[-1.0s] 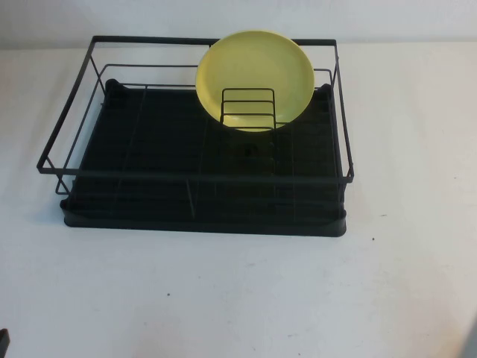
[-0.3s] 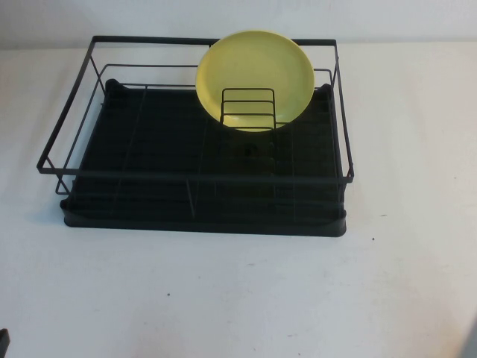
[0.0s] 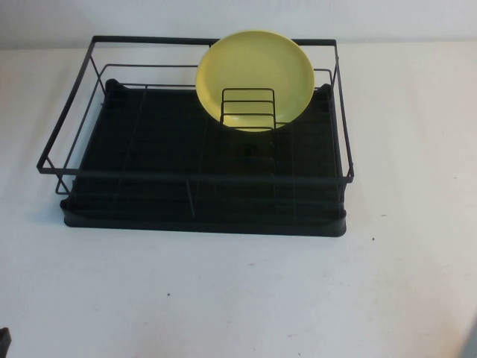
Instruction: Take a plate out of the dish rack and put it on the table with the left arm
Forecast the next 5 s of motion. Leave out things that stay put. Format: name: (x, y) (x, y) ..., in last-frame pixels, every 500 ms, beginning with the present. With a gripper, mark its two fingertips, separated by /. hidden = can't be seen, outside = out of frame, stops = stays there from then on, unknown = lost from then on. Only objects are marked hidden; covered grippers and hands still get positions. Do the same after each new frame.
yellow plate: (255, 81) (255, 81) (255, 81) (255, 81) (255, 81) (255, 81) (255, 81) (258, 71) (266, 47) (244, 15) (220, 82)
robot's left gripper: (2, 338)/(2, 338) outside outside (81, 39)/(81, 39) outside outside/(243, 22) (236, 13)/(251, 40) (239, 32)/(251, 51) (242, 29)/(243, 31) outside outside

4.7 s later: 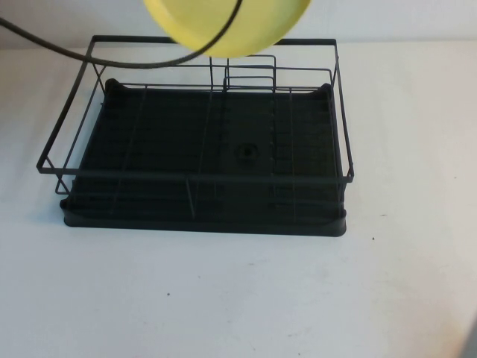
yellow plate: (227, 0) (216, 137) (205, 274) (227, 307) (246, 334) stops
robot's left gripper: outside (91, 69)/(91, 69) (130, 261)/(130, 261) (161, 291)/(161, 291) (181, 307)/(194, 309) (152, 268)/(168, 268) (71, 211)/(71, 211) (105, 288)/(105, 288) (83, 271)/(84, 271) outside outside

